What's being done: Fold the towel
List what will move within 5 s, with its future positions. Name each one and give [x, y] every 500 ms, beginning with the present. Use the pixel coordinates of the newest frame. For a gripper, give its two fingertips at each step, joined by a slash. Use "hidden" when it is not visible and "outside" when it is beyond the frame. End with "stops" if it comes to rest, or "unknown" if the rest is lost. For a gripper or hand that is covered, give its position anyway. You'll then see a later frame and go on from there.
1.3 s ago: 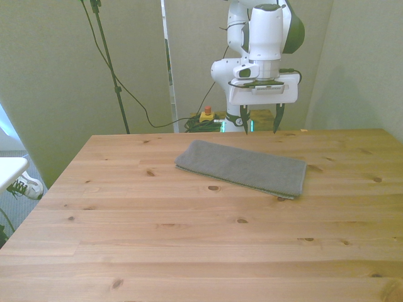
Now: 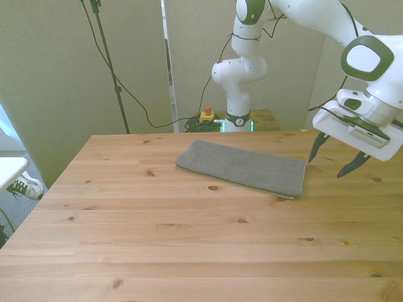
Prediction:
gray towel: [243, 169] [243, 169] [243, 169] [243, 169] [243, 169] [243, 169] [242, 168] [241, 166] [239, 161] [236, 156] [229, 154]
gripper: [311, 160]/[338, 173] [313, 159]/[335, 175] [302, 162]/[322, 178] [284, 159]/[304, 176] [279, 159]/[299, 176] [279, 163]/[295, 176] [281, 168]/[290, 174] [284, 164]/[285, 164] [281, 145]/[281, 145] [272, 131]/[272, 131] [253, 127]/[254, 127]

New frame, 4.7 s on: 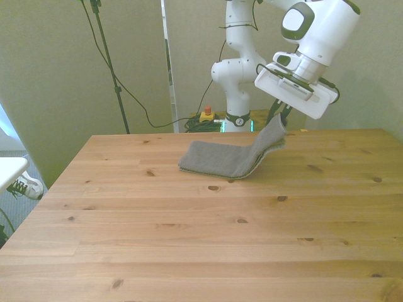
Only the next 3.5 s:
gray towel: [234, 154] [226, 154] [218, 155] [215, 157] stops
gripper: [267, 128]/[267, 128] [245, 127]/[245, 127] [216, 135]/[217, 135] [213, 149]/[213, 149] [216, 140]/[217, 140] [213, 140]/[214, 140] [208, 128]/[219, 132] [209, 108]/[228, 113]

